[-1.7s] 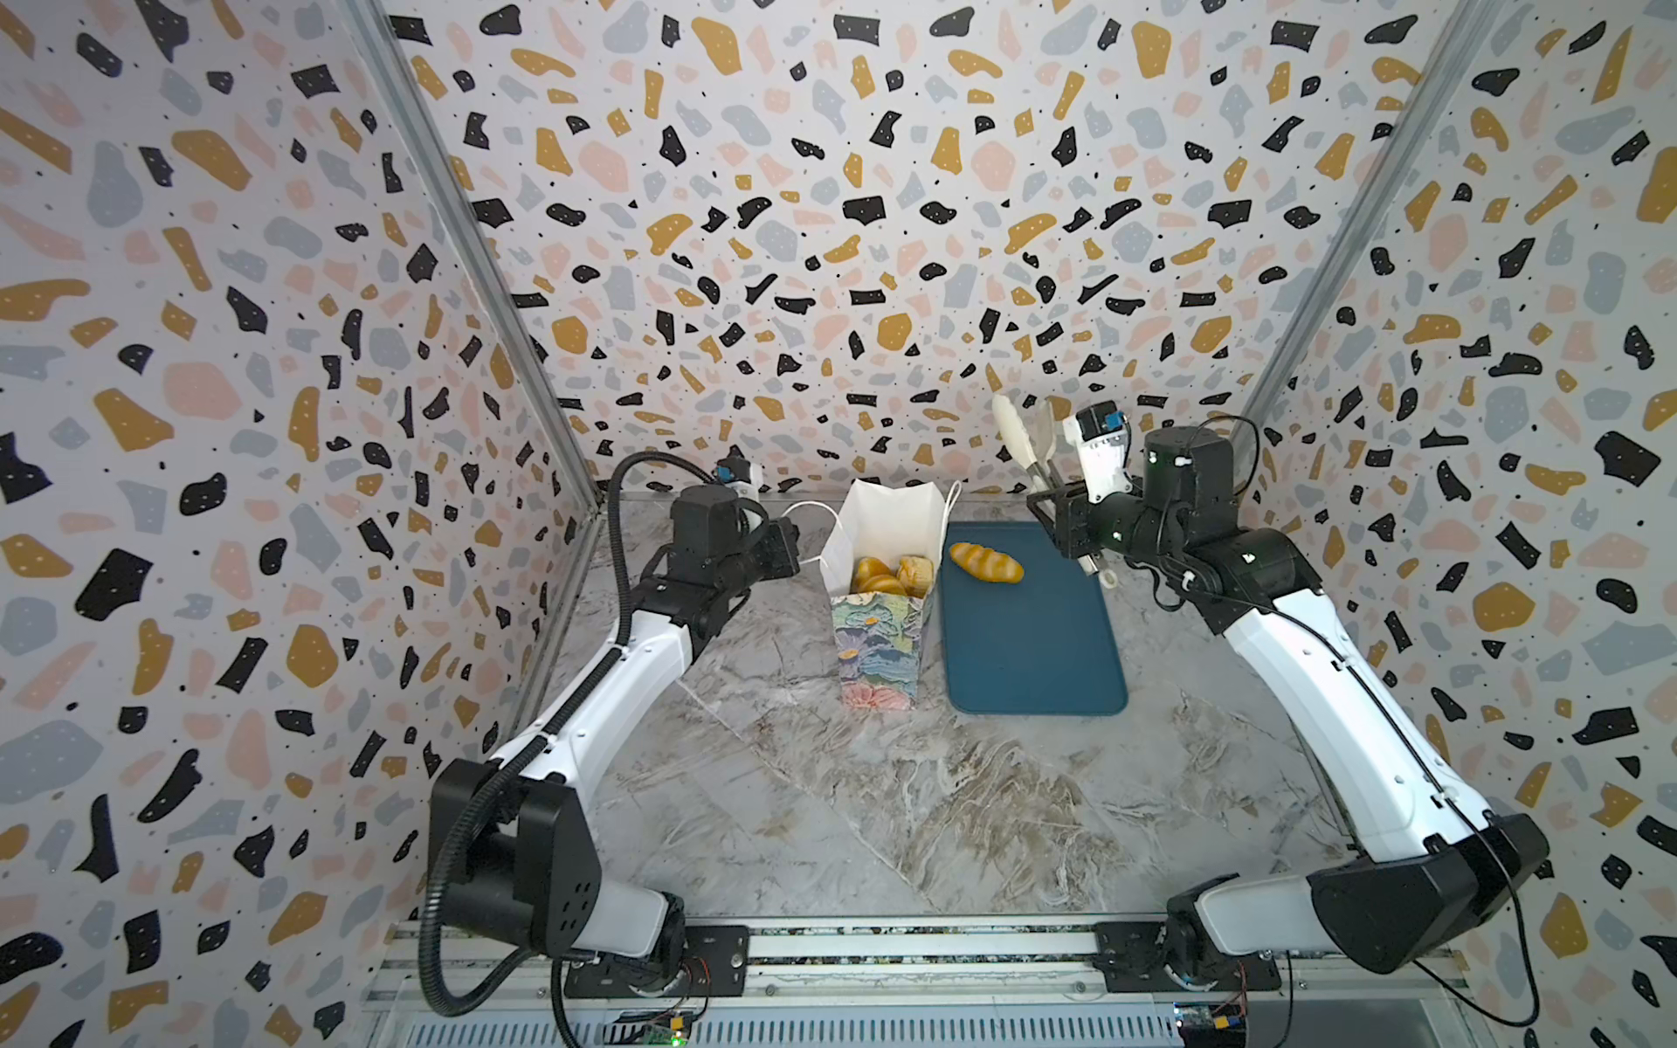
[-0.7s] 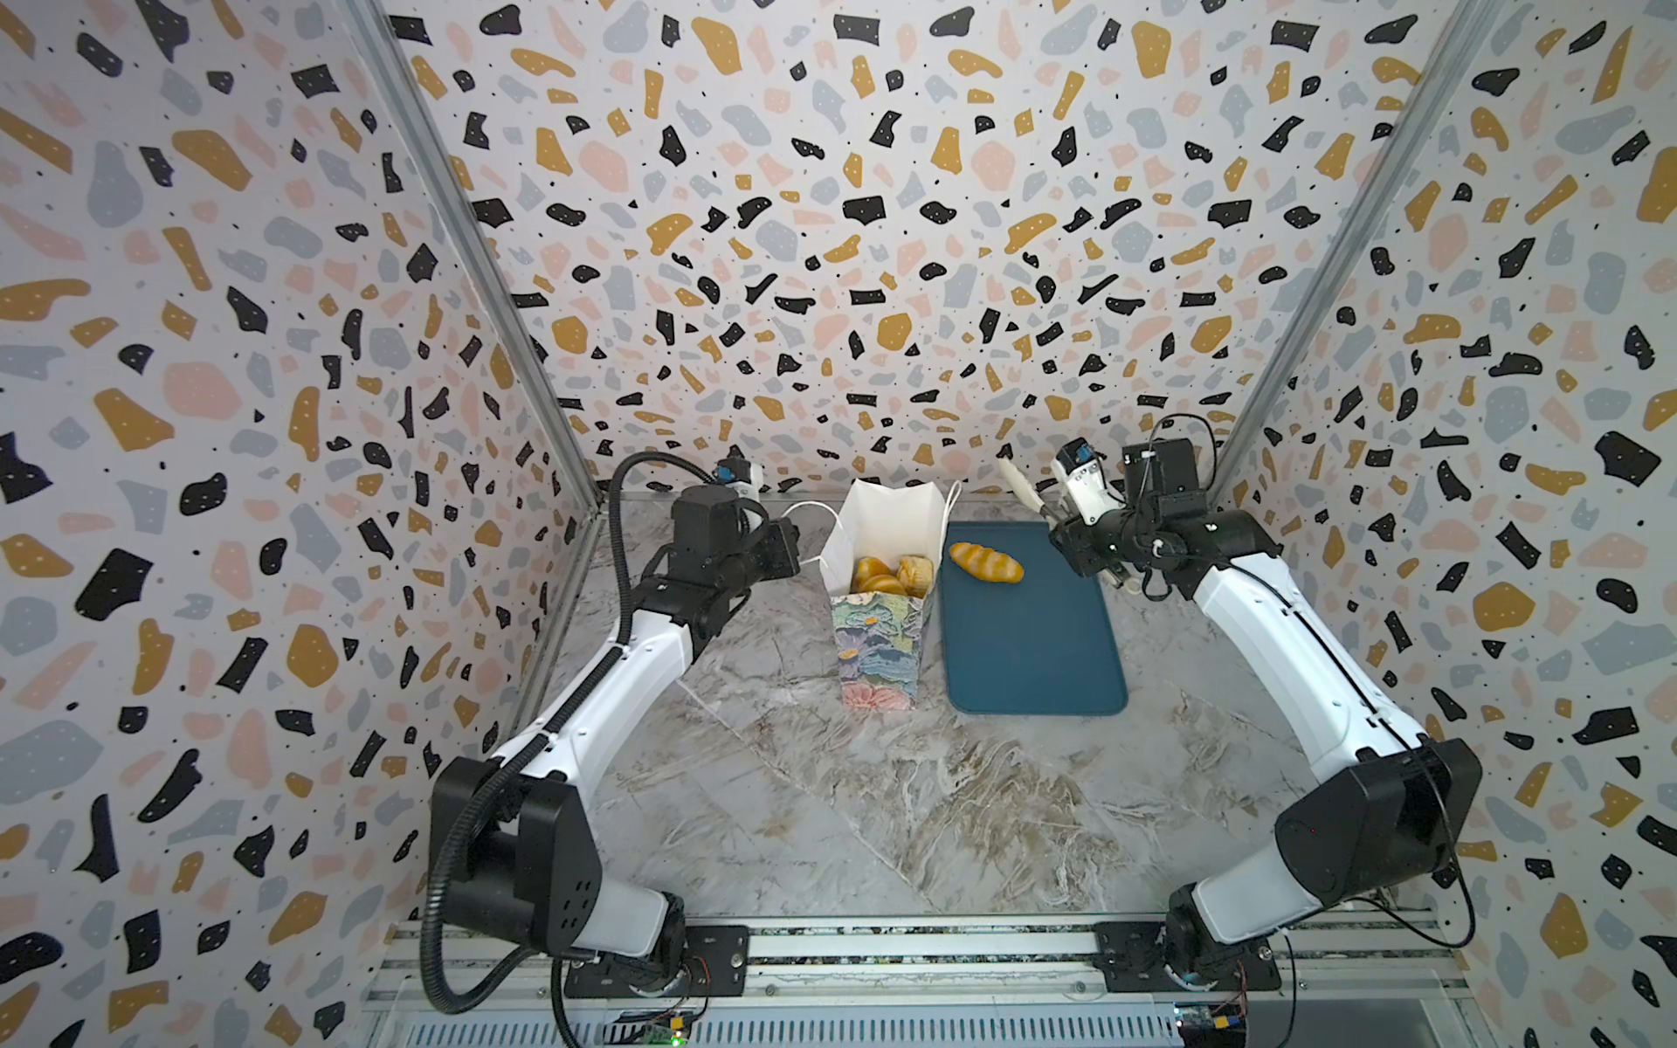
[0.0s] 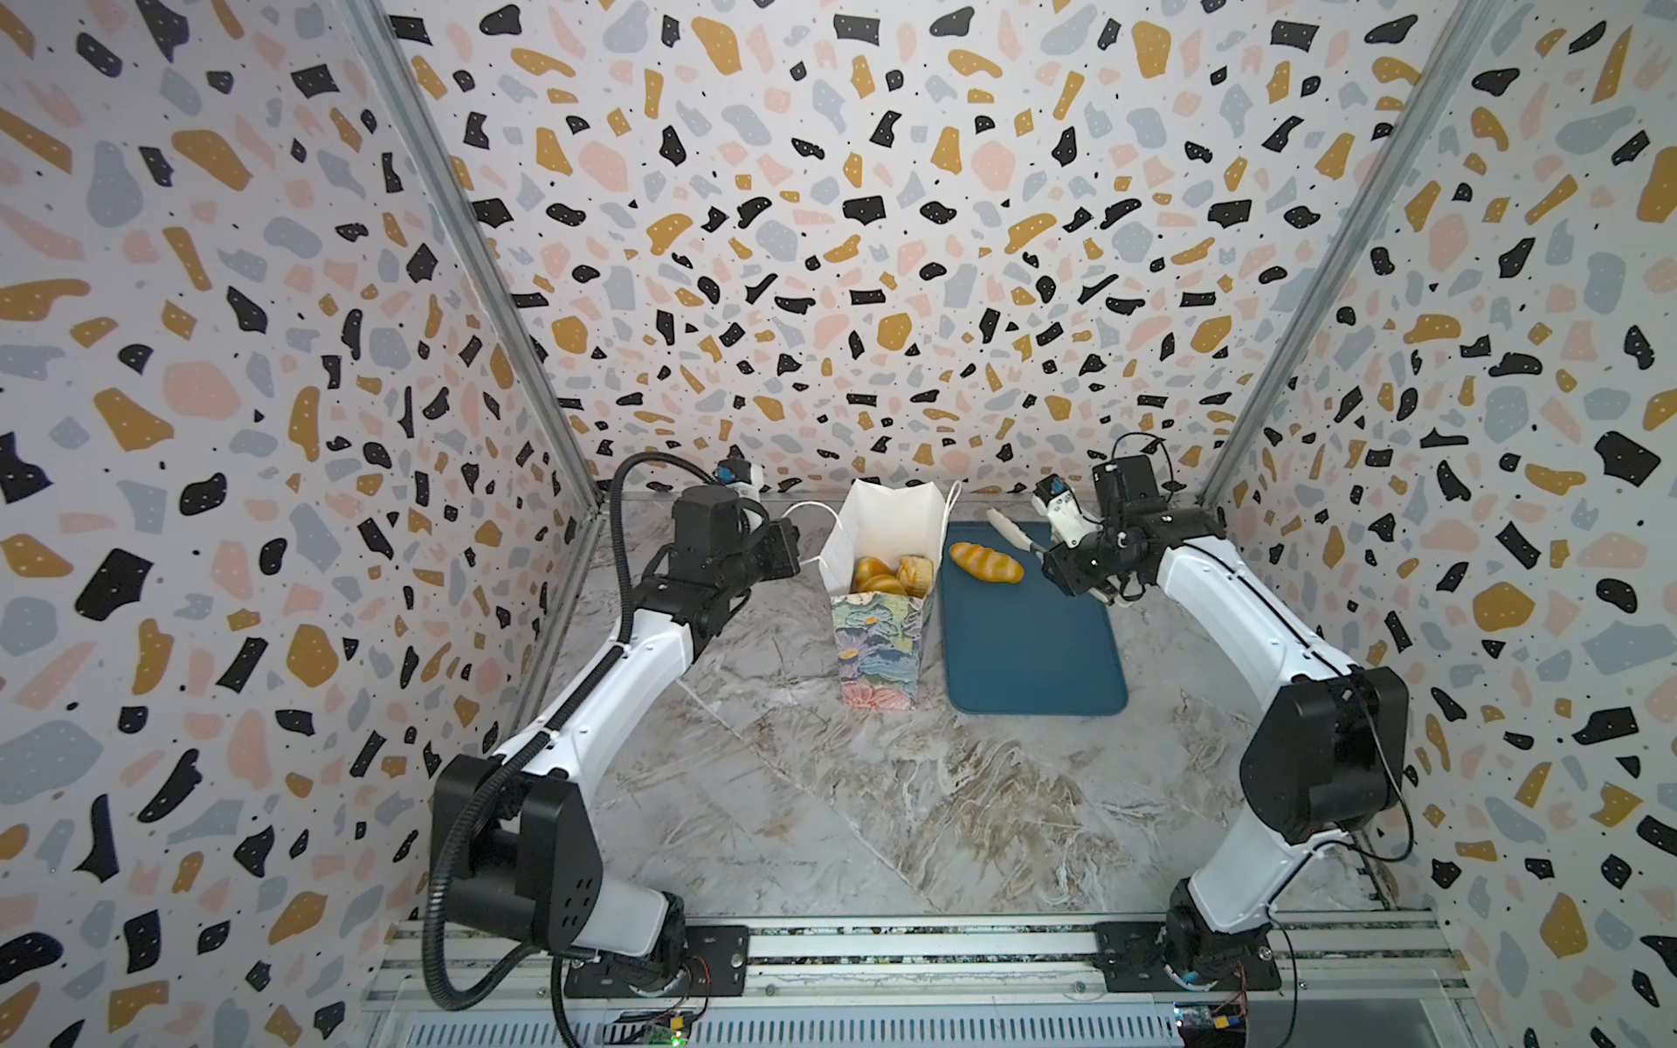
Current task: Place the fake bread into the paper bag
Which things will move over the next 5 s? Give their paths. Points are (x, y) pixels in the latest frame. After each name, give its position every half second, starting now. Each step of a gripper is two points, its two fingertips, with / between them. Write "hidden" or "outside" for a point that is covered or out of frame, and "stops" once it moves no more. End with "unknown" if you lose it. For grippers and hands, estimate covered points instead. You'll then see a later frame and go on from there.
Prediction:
cream-tipped tongs: (1053, 553) (1044, 568) (1038, 576) (1032, 574) (1022, 578) (1016, 582) (1023, 582) stops
robot's right gripper: (1043, 572)/(1068, 558) (1033, 600)/(1056, 584) (1028, 601)/(1051, 583) (1025, 599)/(1050, 579) (1017, 598)/(1041, 578) (1008, 605)/(1028, 585) (1017, 602)/(1036, 584) (1025, 601)/(1045, 582) (1025, 601)/(1038, 587) stops

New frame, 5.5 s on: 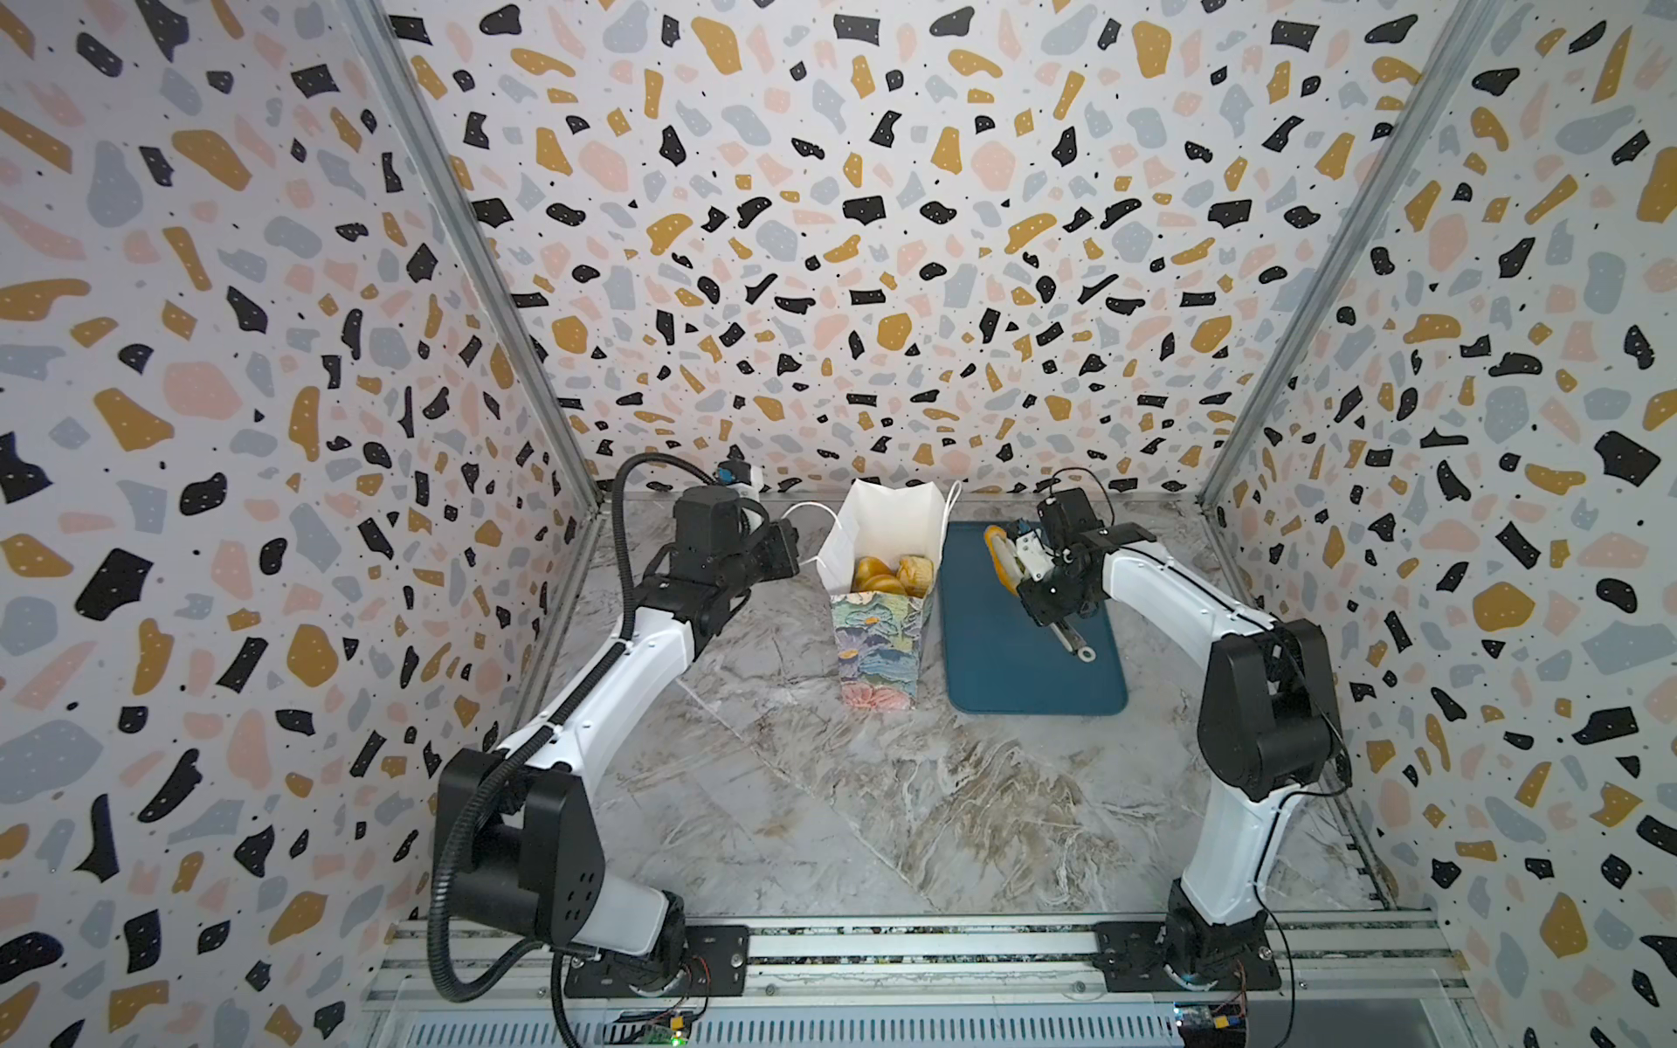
golden fake bread loaf: (1004, 558) (1004, 560) (1005, 555) (1004, 517) (995, 477) (967, 457) (931, 449) (898, 466) (884, 489) (880, 534) (884, 560)
cream-tipped tongs: (1045, 595) (1044, 599) (1044, 599) (1043, 567) (1037, 536) (1013, 521) (982, 517) (951, 533) (939, 551) (935, 567) (939, 565)
robot's right gripper: (1030, 611)/(1041, 606) (1023, 626)/(1034, 623) (1023, 610)/(1034, 608) (1022, 580)/(1033, 578) (1009, 547)/(1021, 545) (987, 527)/(1000, 523) (953, 536)/(965, 531) (923, 552)/(935, 545) (912, 576)/(924, 569) stops

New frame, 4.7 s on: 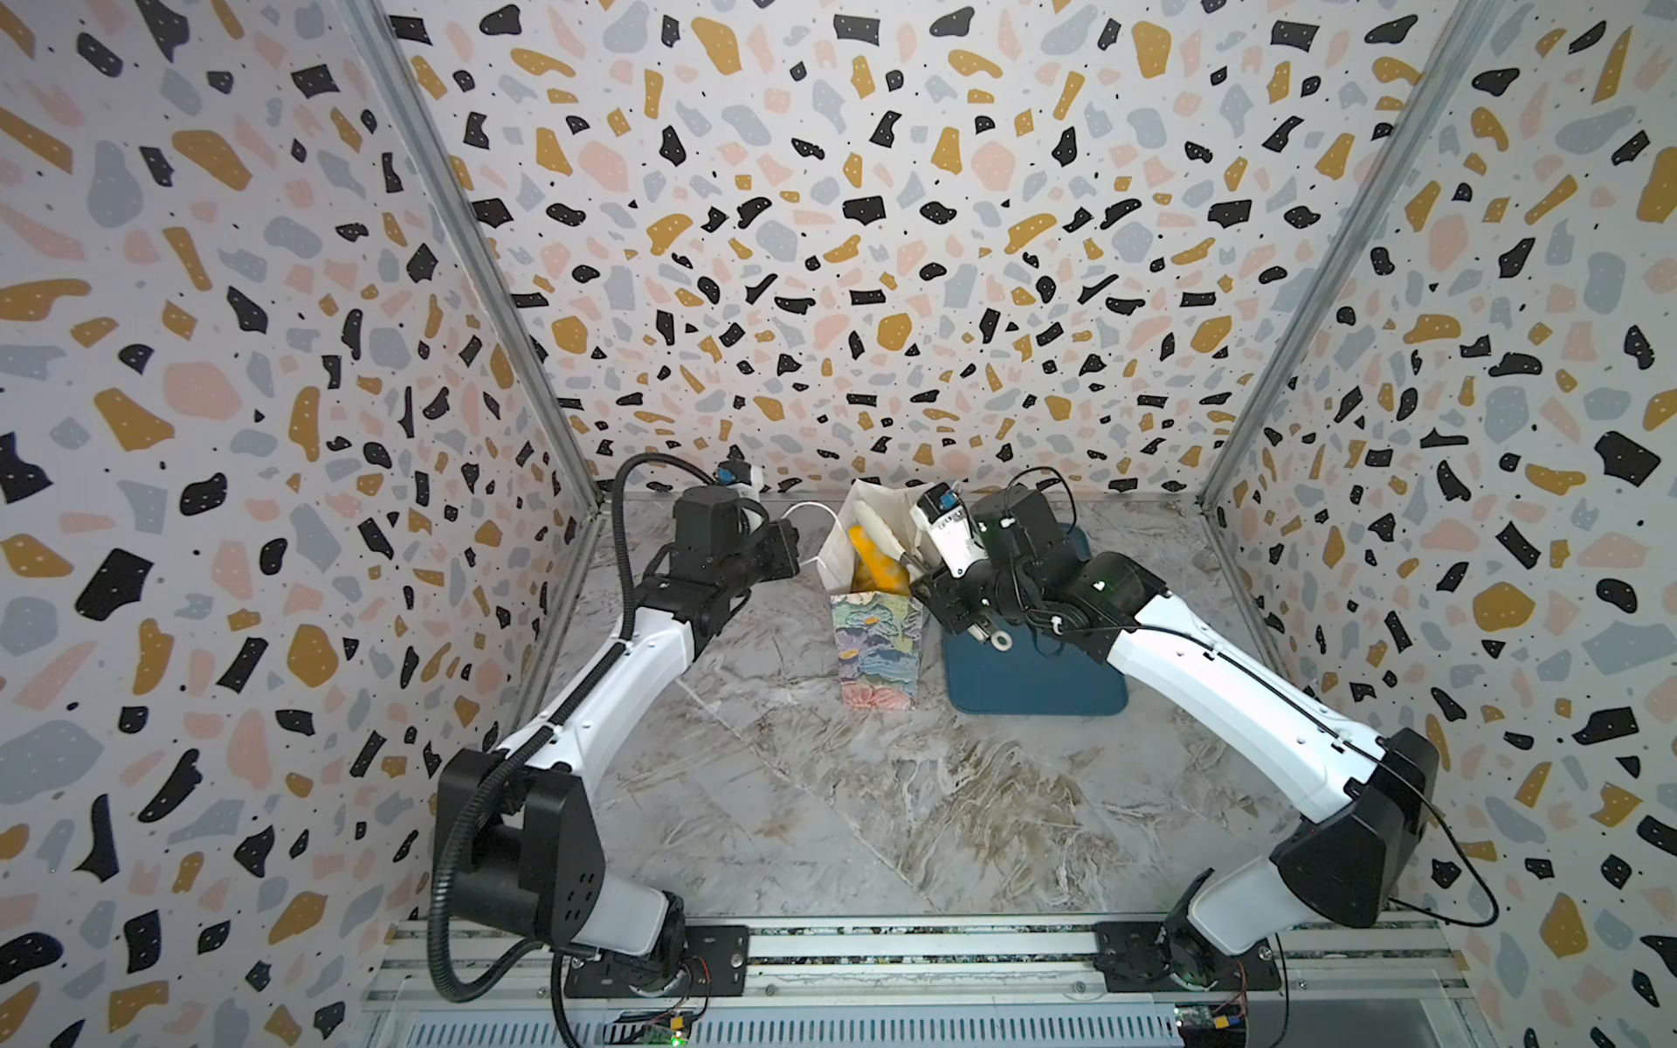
cream-tipped tongs: (935, 569) (941, 563) (969, 542) (1035, 521) (1064, 514) (1080, 508) (1119, 501) (1162, 524) (1176, 559) (1179, 588) (1179, 610)
robot's left gripper: (800, 533)/(800, 533) (800, 533)/(800, 533) (802, 532)/(802, 532) (795, 503)/(795, 503) (789, 502)/(821, 491) (780, 495)/(835, 476) (707, 482)/(769, 459) (653, 538)/(720, 512) (650, 565)/(717, 541) (651, 579)/(717, 553) (652, 580)/(717, 554)
robot's right gripper: (913, 589)/(932, 577) (916, 582)/(934, 572) (947, 554)/(962, 546) (1009, 528)/(1025, 523) (1038, 525)/(1055, 520) (1055, 519)/(1073, 515) (1096, 508)/(1116, 505) (1150, 540)/(1172, 539) (1166, 560)/(1186, 561) (1152, 605)/(1170, 607) (1158, 616)/(1176, 618)

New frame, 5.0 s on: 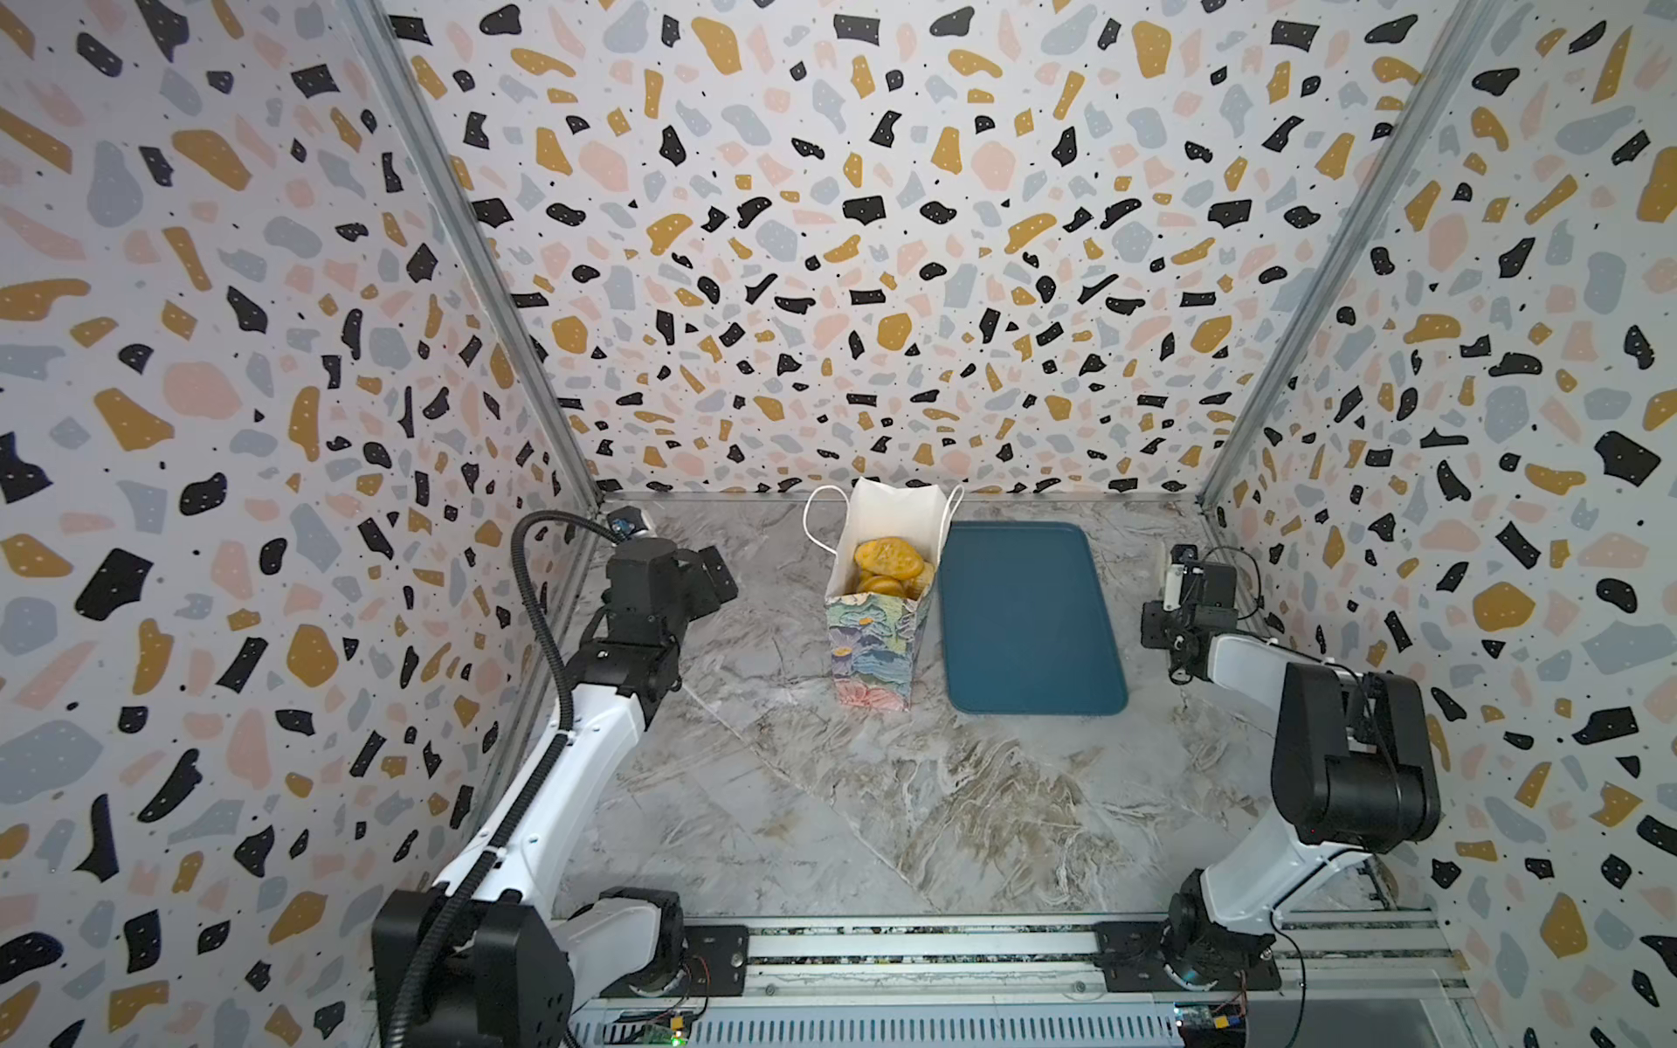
robot's left gripper: (652, 580)/(717, 554) (654, 584)/(719, 558) (655, 590)/(720, 564) (652, 588)/(718, 563) (649, 588)/(714, 562) (622, 628)/(687, 597) (593, 681)/(656, 643) (592, 682)/(657, 646) (618, 662)/(683, 638) stops
robot's right gripper: (1158, 616)/(1176, 618) (1148, 631)/(1168, 633) (1140, 629)/(1175, 632) (1129, 629)/(1188, 637) (1136, 599)/(1196, 611) (1145, 595)/(1207, 611) (1145, 612)/(1205, 632) (1139, 627)/(1197, 646) (1136, 638)/(1198, 655) (1114, 643)/(1180, 652) (1106, 640)/(1172, 646)

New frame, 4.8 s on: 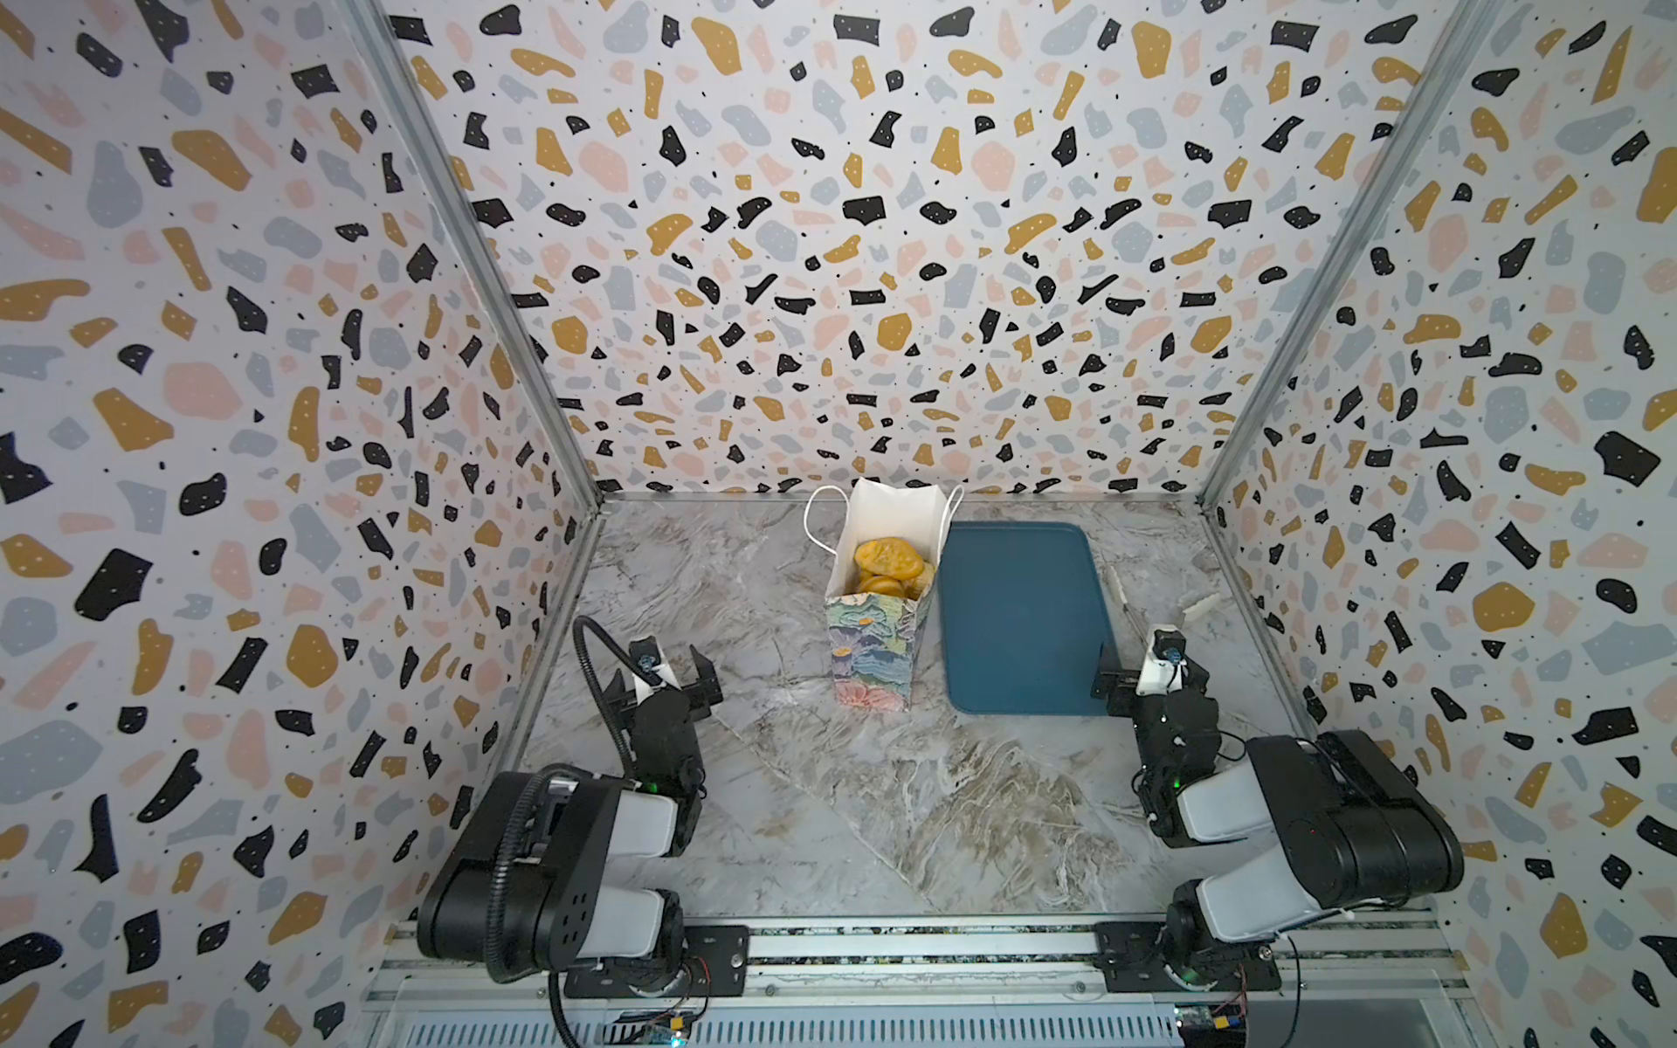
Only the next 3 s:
robot's left gripper: (626, 668)/(693, 648) (626, 667)/(693, 647) (626, 667)/(693, 647) (626, 667)/(693, 647) (627, 667)/(694, 647) (656, 647)/(724, 642) (649, 649)/(717, 641)
robot's right gripper: (1107, 645)/(1173, 651) (1106, 640)/(1171, 645) (1105, 641)/(1170, 645) (1105, 641)/(1170, 645) (1105, 640)/(1170, 645) (1075, 669)/(1137, 653) (1090, 636)/(1153, 631)

